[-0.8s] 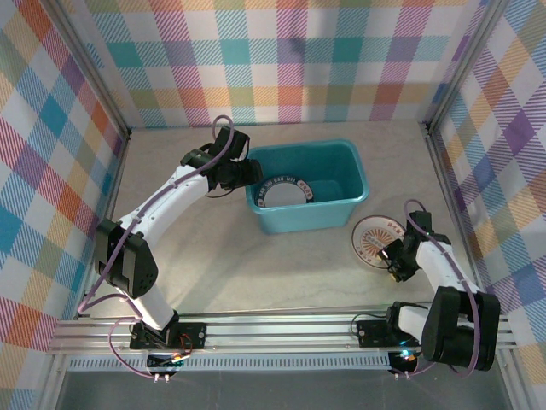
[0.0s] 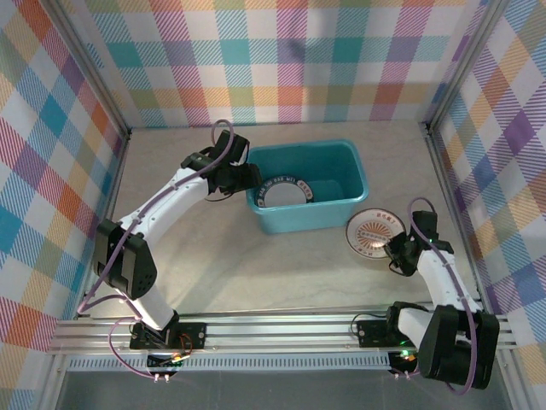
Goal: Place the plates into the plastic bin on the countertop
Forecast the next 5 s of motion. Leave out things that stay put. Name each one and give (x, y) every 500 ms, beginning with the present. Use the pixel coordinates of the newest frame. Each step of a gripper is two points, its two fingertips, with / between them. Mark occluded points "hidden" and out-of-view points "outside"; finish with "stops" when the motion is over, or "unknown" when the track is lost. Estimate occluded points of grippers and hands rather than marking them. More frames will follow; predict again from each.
teal plastic bin: (306, 184) (306, 184) (306, 185) (306, 186) (308, 189) (309, 192) stops
orange sunburst plate: (376, 233) (390, 199) (390, 167) (333, 143) (320, 163) (308, 182) (308, 194) (302, 201) (298, 203) (295, 205) (292, 206)
robot's left gripper: (238, 184)/(255, 179) (238, 180)/(255, 175) (246, 177)/(257, 175) (248, 178)/(252, 177) (251, 181)/(255, 180) stops
robot's right gripper: (389, 253)/(391, 255) (407, 239)/(408, 240) (415, 176)/(416, 177) (363, 155)/(363, 155) (334, 177)/(334, 177) (334, 190)/(335, 191) (336, 193)/(337, 194) (327, 200)/(328, 200) (319, 203)/(321, 203) (308, 197)/(330, 200) (308, 182)/(331, 185)

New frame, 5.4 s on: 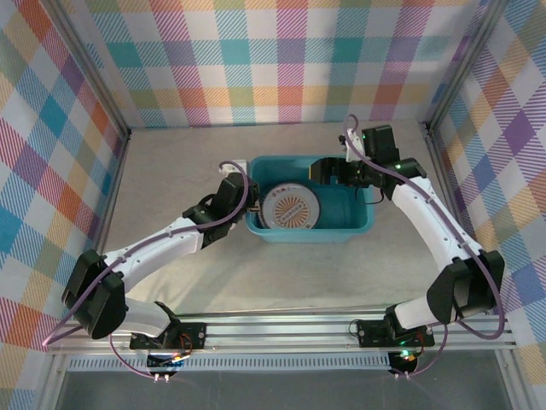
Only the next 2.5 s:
robot's left gripper: (249, 186)/(253, 186) (246, 186)/(250, 186) (236, 174)/(253, 172) (170, 180)/(204, 170) (170, 200)/(200, 196) (173, 201)/(203, 199)
robot's right gripper: (312, 173)/(337, 174) (338, 147)/(364, 152) (374, 171)/(405, 179) (384, 208)/(413, 217) (363, 200)/(390, 202) (361, 198)/(388, 199)

